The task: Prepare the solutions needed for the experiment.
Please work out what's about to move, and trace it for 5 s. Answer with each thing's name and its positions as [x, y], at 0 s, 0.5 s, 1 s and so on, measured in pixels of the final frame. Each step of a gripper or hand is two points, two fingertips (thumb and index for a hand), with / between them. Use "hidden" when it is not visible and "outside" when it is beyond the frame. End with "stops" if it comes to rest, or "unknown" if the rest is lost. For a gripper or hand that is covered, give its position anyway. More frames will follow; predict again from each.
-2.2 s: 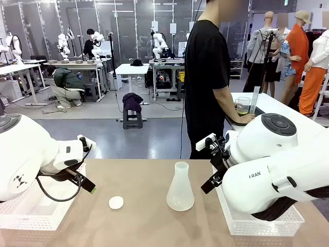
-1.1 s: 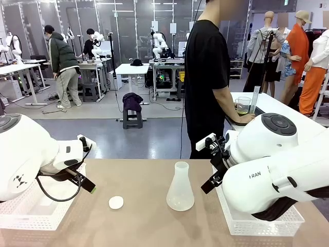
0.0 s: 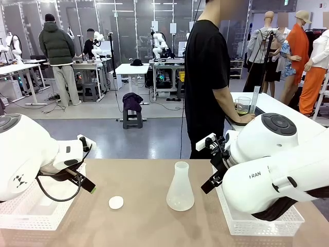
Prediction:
plastic graduated cylinder: [254, 102] [254, 102] [254, 102] [254, 102] [254, 102] [246, 101] [234, 100] [221, 98] [178, 103] [145, 106] [142, 115]
clear plastic beaker: [243, 106] [243, 106] [243, 106] [243, 106] [243, 106] [242, 105] [241, 104] [240, 103] [202, 109] [173, 112] [177, 124]
hand on the left: [252, 114]/[256, 116] [252, 114]/[256, 116] [252, 114]/[256, 116] [252, 114]/[256, 116] [252, 114]/[255, 116] [245, 112]/[248, 115] [234, 108]/[236, 113] [223, 104]/[224, 111] [181, 109]/[181, 115] [150, 111]/[148, 119] [147, 121]/[144, 128]
hand on the right: [236, 103]/[237, 106] [236, 103]/[237, 106] [236, 103]/[237, 106] [236, 103]/[237, 106] [235, 99]/[237, 103] [235, 96]/[237, 99] [236, 95]/[239, 97] [236, 94]/[240, 96] [205, 98]/[210, 102] [178, 99]/[181, 105] [182, 109]/[186, 115]
robot's left gripper: [93, 190]/[77, 179] [93, 190]/[77, 179] [93, 190]/[77, 179] [96, 184]/[80, 175] [91, 168]/[78, 167] [91, 169]/[77, 167] [90, 150]/[81, 158] [87, 142]/[85, 158] [72, 138]/[76, 157] [68, 137]/[74, 157] [68, 137]/[74, 157]
robot's right gripper: [223, 178]/[206, 192] [223, 178]/[206, 192] [223, 178]/[206, 192] [224, 176]/[205, 186] [225, 158]/[206, 158] [225, 158]/[206, 157] [222, 148]/[209, 136] [211, 150]/[202, 135] [211, 148]/[206, 132] [211, 147]/[210, 128] [211, 148]/[210, 129]

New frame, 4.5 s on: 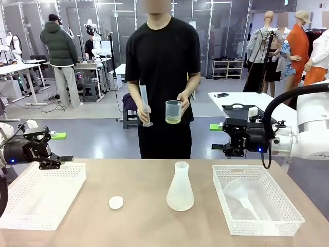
plastic graduated cylinder: [145, 106] [142, 115] [139, 124] [135, 132] [129, 135] [122, 136] [120, 136] [123, 137] [128, 138] [130, 138] [133, 137]
clear plastic beaker: [173, 112] [177, 124] [180, 135] [182, 144] [179, 143] [177, 140] [175, 139] [171, 141] [167, 145] stops
hand on the left: [150, 111]/[148, 119] [147, 121]/[144, 128] [145, 130]/[140, 138] [141, 139]/[136, 146] [135, 142]/[130, 149] [129, 143]/[125, 151] [127, 144]/[124, 151] [130, 144]/[127, 151] [135, 146]/[131, 152] [137, 146]/[133, 151] [139, 145]/[135, 150]
hand on the right: [178, 99]/[181, 105] [182, 109]/[186, 115] [185, 119]/[190, 126] [187, 127]/[193, 134] [183, 126]/[189, 132] [179, 123]/[185, 129] [176, 122]/[182, 127] [174, 123]/[180, 129] [171, 127]/[178, 134] stops
robot's right gripper: [211, 147]/[210, 128] [211, 148]/[210, 129] [232, 151]/[225, 146] [238, 155]/[233, 155] [237, 155]/[235, 157] [235, 160]/[242, 170] [235, 160]/[242, 171] [236, 166]/[246, 176] [235, 175]/[247, 183] [238, 181]/[250, 188] [238, 186]/[247, 191]

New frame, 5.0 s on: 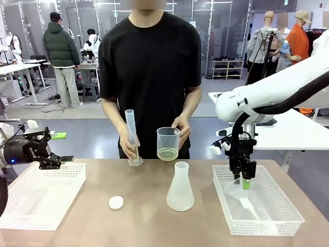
translucent plastic funnel: [241, 195] [241, 194] [241, 193] [240, 181] [240, 156] [236, 139] [230, 132] [224, 131] [205, 129] [185, 128] [177, 131]
robot's right gripper: [238, 186]/[247, 191] [241, 189]/[244, 190] [243, 189]/[243, 189] [242, 180]/[242, 180] [244, 152]/[245, 153] [239, 130]/[239, 132] [235, 133]/[236, 135] [234, 133]/[235, 134] [210, 133]/[210, 134] [190, 131]/[190, 132] [183, 133]/[183, 135]

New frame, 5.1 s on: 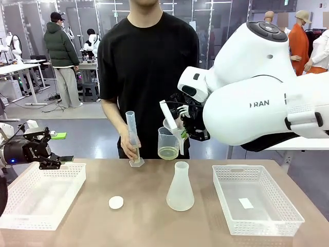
translucent plastic funnel: [176, 132] [177, 134] [177, 136] [178, 141] [178, 147] [177, 151] [178, 155] [179, 158] stops
robot's right gripper: [183, 134]/[184, 136] [183, 137]/[184, 139] [184, 141]/[184, 143] [185, 146]/[185, 148] [183, 152]/[184, 154] [183, 157]/[183, 158] [185, 159]/[186, 161] [183, 160]/[185, 164] [182, 156]/[186, 169] stops

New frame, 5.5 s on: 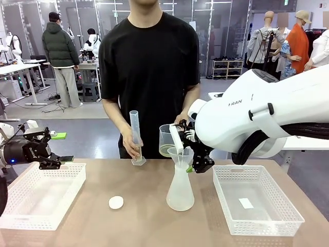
plastic graduated cylinder: [136, 138] [137, 138] [139, 137] [144, 136] [149, 135] [151, 135] [151, 134] [152, 133] stops
clear plastic beaker: [170, 140] [171, 140] [176, 139] [185, 132] [193, 130] [196, 132] [197, 133] [198, 134] stops
hand on the left: [142, 145]/[139, 150] [143, 145]/[140, 150] [143, 142]/[140, 147] [142, 136]/[141, 143] [145, 130]/[144, 138] [146, 129]/[145, 137] [147, 128]/[145, 137] [147, 127]/[145, 136] [147, 126]/[146, 135] stops
hand on the right: [175, 122]/[181, 130] [177, 123]/[183, 130] [181, 121]/[188, 129] [188, 114]/[196, 121] [194, 111]/[200, 115] [195, 115]/[201, 115] [194, 117]/[200, 116] [192, 118]/[198, 117] [189, 120]/[195, 118] [186, 121]/[192, 120] [184, 122]/[190, 121]
robot's right gripper: [181, 151]/[188, 171] [185, 134]/[191, 158] [220, 138]/[221, 161] [230, 136]/[228, 158] [239, 135]/[233, 150] [249, 136]/[242, 130] [251, 150]/[244, 136] [251, 151]/[246, 133] [248, 151]/[246, 132] stops

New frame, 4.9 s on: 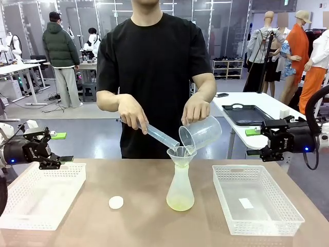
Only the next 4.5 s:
plastic graduated cylinder: [153, 132] [153, 131] [153, 131] [142, 128] [129, 125] [131, 126] [159, 124] [200, 134] [227, 156] [230, 163]
clear plastic beaker: [200, 134] [200, 132] [199, 130] [193, 131] [187, 132] [190, 130] [214, 135] [243, 152] [252, 173] [251, 178]
hand on the left: [148, 123]/[146, 133] [149, 124]/[146, 134] [149, 125]/[147, 135] [143, 128]/[141, 137] [135, 131]/[134, 139] [137, 131]/[137, 140] [166, 128]/[167, 137] [205, 136]/[207, 145] [227, 160]/[228, 168] [231, 170]/[230, 178]
hand on the right: [184, 123]/[189, 121] [185, 118]/[191, 117] [187, 114]/[193, 113] [188, 113]/[195, 115] [189, 114]/[195, 118] [189, 112]/[196, 115] [210, 117]/[217, 120] [239, 133]/[247, 137] [254, 155]/[262, 159] [256, 162]/[264, 163]
robot's right gripper: [247, 153]/[246, 134] [247, 153]/[246, 134] [247, 153]/[246, 134] [247, 153]/[246, 134] [247, 153]/[246, 134] [245, 150]/[239, 131] [241, 147]/[223, 133] [242, 154]/[220, 144] [246, 154]/[223, 145] [245, 153]/[222, 145]

